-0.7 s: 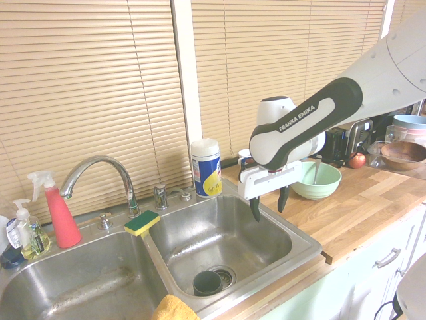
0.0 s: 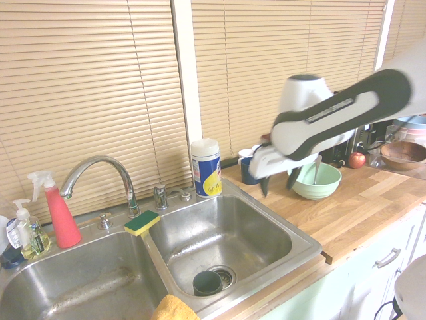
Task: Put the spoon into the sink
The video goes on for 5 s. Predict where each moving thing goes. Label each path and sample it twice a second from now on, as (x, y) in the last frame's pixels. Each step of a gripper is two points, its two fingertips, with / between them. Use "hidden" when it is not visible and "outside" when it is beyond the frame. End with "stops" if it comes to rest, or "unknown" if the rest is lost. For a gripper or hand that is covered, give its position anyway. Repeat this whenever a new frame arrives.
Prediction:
metal spoon: (315, 174) (315, 174) (315, 174) (315, 174) (314, 174) (312, 175) (312, 173) (312, 166) (312, 144) (279, 157) (252, 203)
robot gripper: (265, 196)/(288, 189) (282, 185)/(306, 182) (300, 174)/(323, 175) (301, 173)/(323, 174) (303, 172)/(319, 174) (307, 172)/(314, 173) (310, 170)/(313, 171) (311, 156)/(314, 156) (313, 134)/(315, 134) (278, 146)/(281, 146) (247, 193)/(250, 193)

